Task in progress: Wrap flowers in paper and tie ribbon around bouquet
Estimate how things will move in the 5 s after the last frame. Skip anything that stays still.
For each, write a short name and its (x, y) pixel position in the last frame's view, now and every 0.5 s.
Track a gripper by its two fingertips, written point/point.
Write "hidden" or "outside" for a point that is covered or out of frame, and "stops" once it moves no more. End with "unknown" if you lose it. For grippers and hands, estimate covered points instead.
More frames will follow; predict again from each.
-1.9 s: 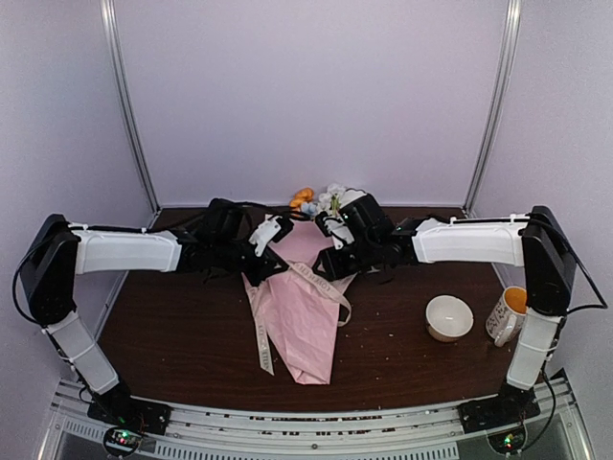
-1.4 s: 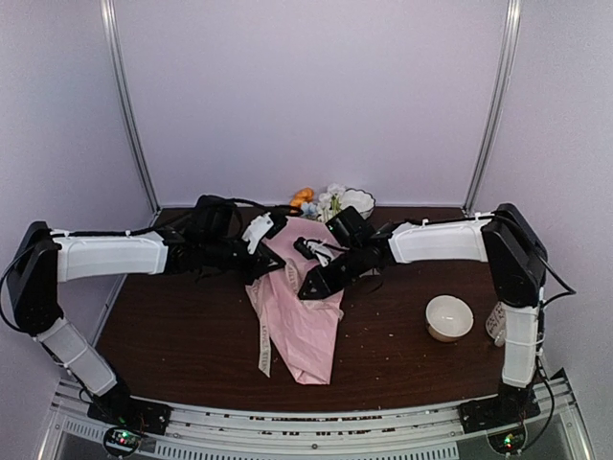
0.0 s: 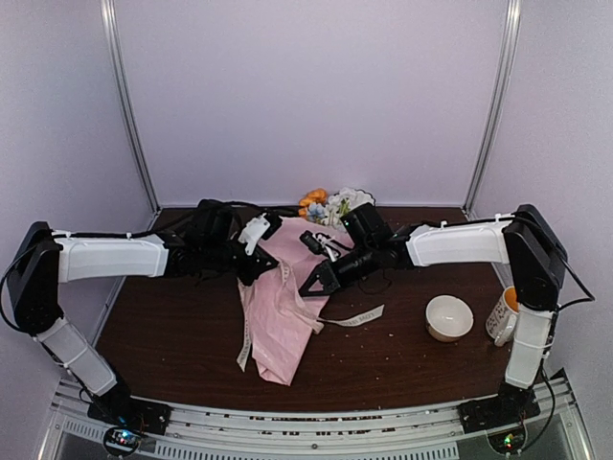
cream printed ribbon: (291, 309) (292, 309) (291, 308) (285, 306) (284, 310) (281, 317) (280, 322) stops
robot's left gripper: (276, 264)/(276, 264) (275, 263)/(275, 263) (274, 265)/(274, 265) (270, 264)/(270, 264) (274, 268)/(274, 268) (274, 279)/(274, 279) (266, 295)/(267, 295) stops
robot's right gripper: (300, 294)/(302, 294) (303, 294)/(310, 293) (314, 302)/(314, 302) (271, 276)/(271, 276) (263, 319)/(263, 319) (276, 325)/(278, 326) (294, 302)/(298, 303) (283, 330)/(285, 328) (283, 337)/(286, 335) (288, 316)/(291, 315) (300, 308)/(303, 306)

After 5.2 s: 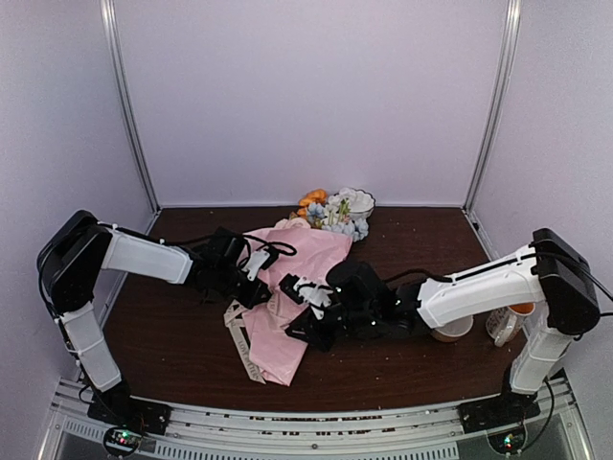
cream printed ribbon: (280, 322) (278, 322) (277, 322) (276, 322) (273, 321) (271, 316) (270, 314) (268, 313) (269, 310) (279, 312) (284, 302)
robot's left gripper: (270, 298)/(270, 298) (270, 298)/(270, 298) (270, 298)/(270, 298) (270, 301)/(270, 301) (264, 294)/(274, 300) (252, 273)/(266, 284) (231, 290)/(245, 300) (232, 296)/(239, 301) (219, 277)/(219, 277) (205, 268)/(206, 268) (204, 266)/(204, 266)
robot's right gripper: (288, 331)/(291, 326) (282, 340)/(289, 328) (277, 337)/(279, 332) (274, 328)/(274, 328) (282, 308)/(282, 308) (289, 303)/(289, 303) (292, 306)/(292, 306) (293, 307)/(293, 307) (308, 319)/(308, 319) (329, 341)/(329, 341) (343, 273)/(343, 273)

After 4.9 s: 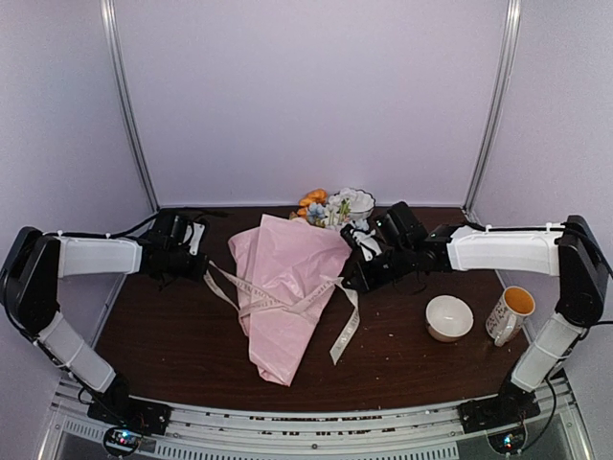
pink paper-wrapped bouquet: (294, 277) (294, 277) (294, 277) (294, 277) (294, 277) (295, 276) (295, 276) (295, 276) (309, 261) (316, 254) (318, 255)
cream printed ribbon: (284, 302) (283, 302) (283, 305) (284, 305) (286, 298) (286, 284) (288, 280) (289, 278) (299, 282) (305, 283) (306, 284)
robot's left gripper: (204, 266)/(204, 266) (203, 268)/(203, 268) (206, 272)/(206, 272) (207, 273)/(207, 273) (206, 271)/(207, 271) (210, 256)/(210, 256) (227, 253)/(227, 253) (240, 242)/(241, 242) (167, 295)/(168, 295) stops
robot's right gripper: (343, 285)/(343, 285) (352, 279)/(352, 279) (338, 325)/(351, 317) (331, 329)/(344, 319) (340, 312)/(340, 312) (329, 244)/(329, 244) (323, 246)/(323, 246) (316, 241)/(316, 241) (432, 264)/(432, 264) (435, 268)/(435, 268) (438, 267)/(438, 267)

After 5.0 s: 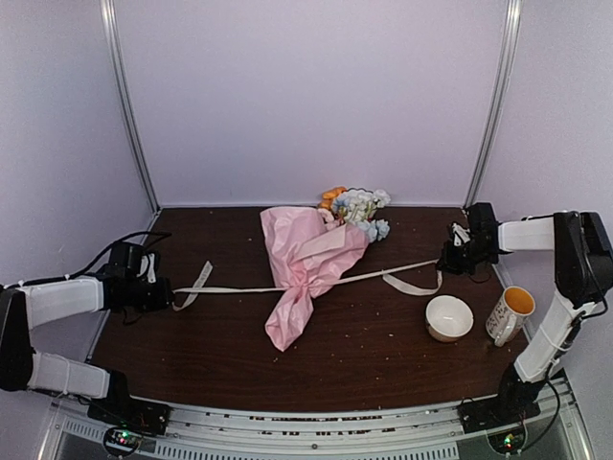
pink paper-wrapped bouquet: (318, 255) (326, 260) (337, 263) (336, 263) (325, 263) stops
cream printed ribbon: (306, 284) (328, 291) (350, 297) (344, 292) (337, 286) (333, 284) (330, 286) (344, 295) (341, 298) stops
robot's left gripper: (172, 297)/(172, 297) (209, 295)/(209, 295) (235, 303)/(236, 303) (249, 246)/(249, 246) (275, 211)/(275, 211) (279, 215)/(280, 215) (244, 240)/(244, 240) (258, 307)/(267, 334) (270, 252)/(282, 280) (287, 247)/(292, 264) (290, 256)/(290, 256)
robot's right gripper: (438, 266)/(438, 266) (451, 240)/(451, 240) (482, 254)/(482, 254) (419, 246)/(435, 245) (325, 267)/(336, 253) (285, 268)/(295, 259) (290, 263)/(290, 263) (299, 250)/(299, 250) (293, 259)/(293, 259) (293, 261)/(293, 261) (294, 264)/(298, 258)

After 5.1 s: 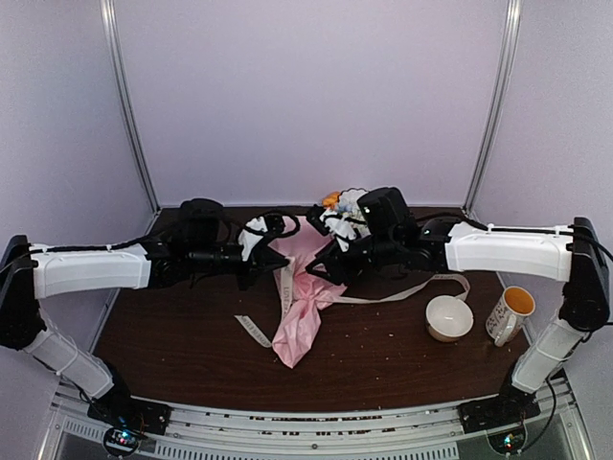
cream printed ribbon: (339, 299) (338, 299) (338, 299) (338, 299) (312, 292) (285, 284) (275, 287) (279, 298) (283, 308) stops
robot's left gripper: (286, 262)/(286, 262) (283, 262)/(283, 262) (285, 263)/(285, 263) (282, 267)/(282, 267) (280, 281)/(280, 282) (270, 293)/(270, 293) (266, 289)/(266, 289) (264, 286)/(264, 286) (266, 284)/(266, 284) (269, 281)/(269, 281) (256, 265)/(272, 283)
robot's right gripper: (309, 268)/(318, 258) (448, 251)/(467, 251) (465, 289)/(482, 289) (462, 289)/(462, 289) (322, 222)/(322, 222) (238, 215)/(238, 215) (229, 224)/(244, 226) (248, 236)/(264, 231) (271, 287)/(277, 281) (273, 277)/(273, 277) (280, 277)/(280, 277)

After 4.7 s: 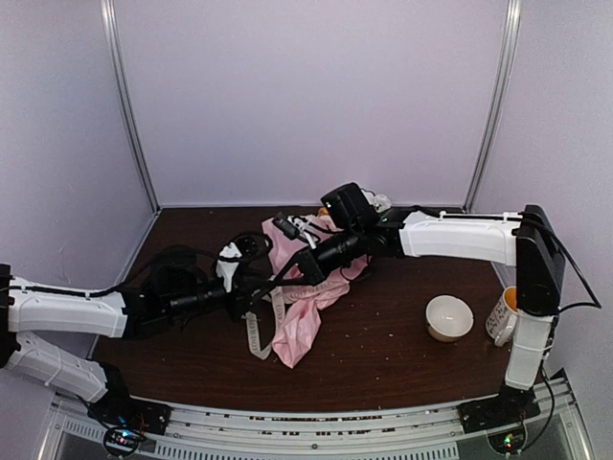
cream printed ribbon: (283, 308) (279, 306) (276, 307) (283, 307) (302, 304) (321, 310) (331, 320) stops
robot's left gripper: (268, 275)/(274, 284) (227, 246)/(245, 255) (224, 297)/(231, 297) (263, 309)/(263, 309) (337, 296)/(337, 296) (399, 305)/(399, 325) (353, 268)/(359, 309) (266, 258)/(286, 281) (295, 255)/(304, 267) (297, 263)/(297, 263) (296, 263)/(296, 263)
robot's right gripper: (277, 281)/(277, 281) (282, 273)/(282, 273) (284, 275)/(284, 275) (288, 263)/(288, 263) (292, 241)/(292, 241) (295, 243)/(295, 243) (297, 244)/(297, 244) (295, 253)/(295, 253) (292, 252)/(292, 252) (315, 257)/(325, 252) (320, 314)/(330, 305)

